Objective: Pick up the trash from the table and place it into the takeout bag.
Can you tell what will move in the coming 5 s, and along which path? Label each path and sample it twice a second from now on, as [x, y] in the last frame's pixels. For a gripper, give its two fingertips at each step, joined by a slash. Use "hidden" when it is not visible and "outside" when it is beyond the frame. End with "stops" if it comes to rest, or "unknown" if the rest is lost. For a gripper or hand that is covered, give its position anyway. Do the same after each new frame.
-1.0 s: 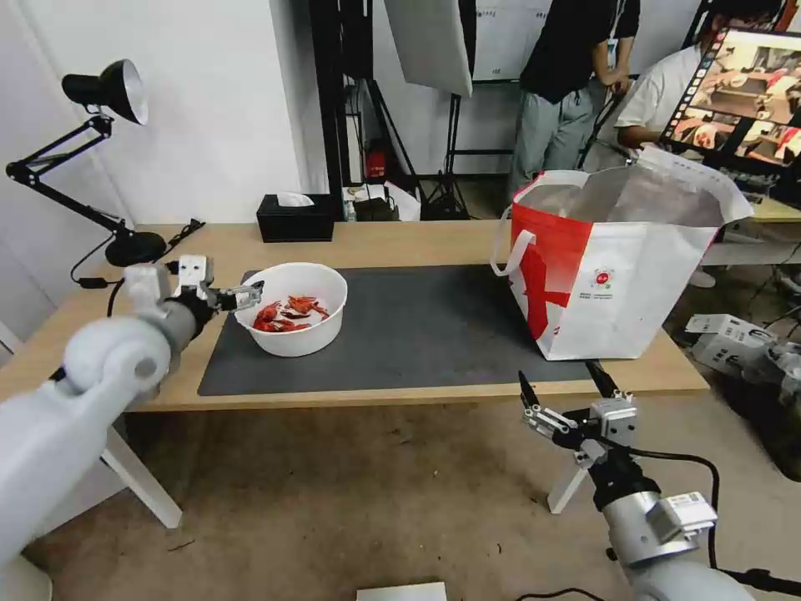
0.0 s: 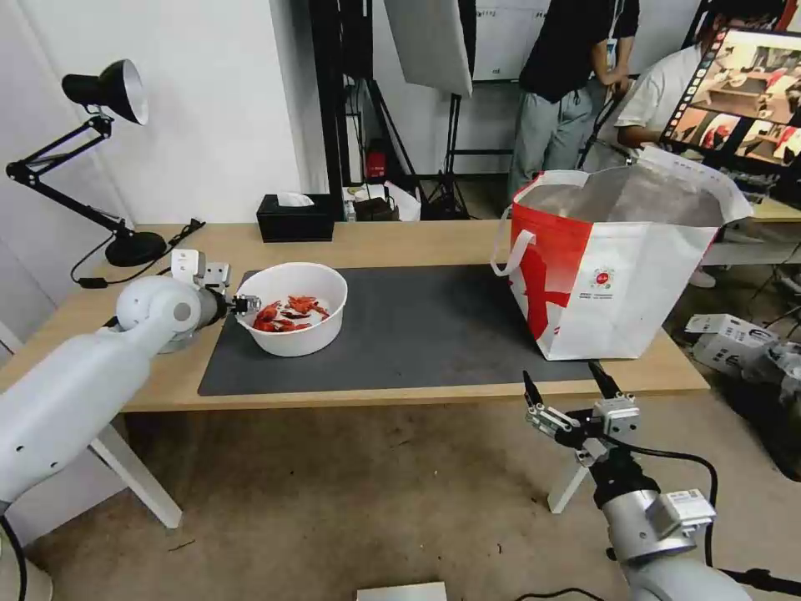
white plastic bowl with red food scraps: [292, 309] [319, 282] [347, 254] [394, 219] [518, 157] [591, 134] [588, 173] [584, 211] hidden hidden hidden
robot's left gripper: [230, 300]/[259, 301] [243, 303]/[246, 303] [258, 268]/[258, 268] [342, 183]/[342, 183] [461, 108]/[461, 108] [529, 98]/[529, 98] [540, 117]/[540, 117] [547, 147]/[558, 148] [524, 146]/[569, 148] [369, 182]/[427, 179] [191, 290]/[255, 285]

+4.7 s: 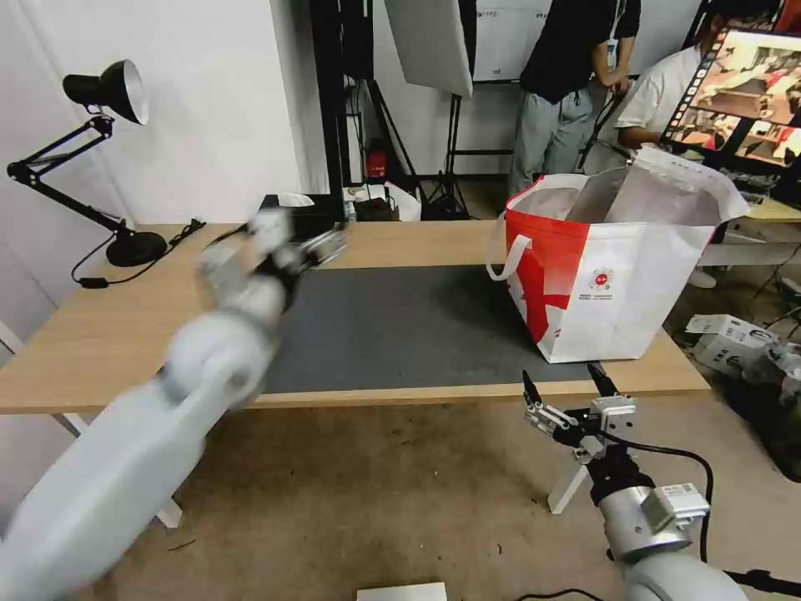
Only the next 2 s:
robot's left gripper: [279, 230]/[335, 226] [150, 368]/[223, 363] [162, 400]/[238, 393] stops
robot's right gripper: [591, 368]/[526, 374] [608, 369]/[540, 372] [635, 367]/[560, 369] stops

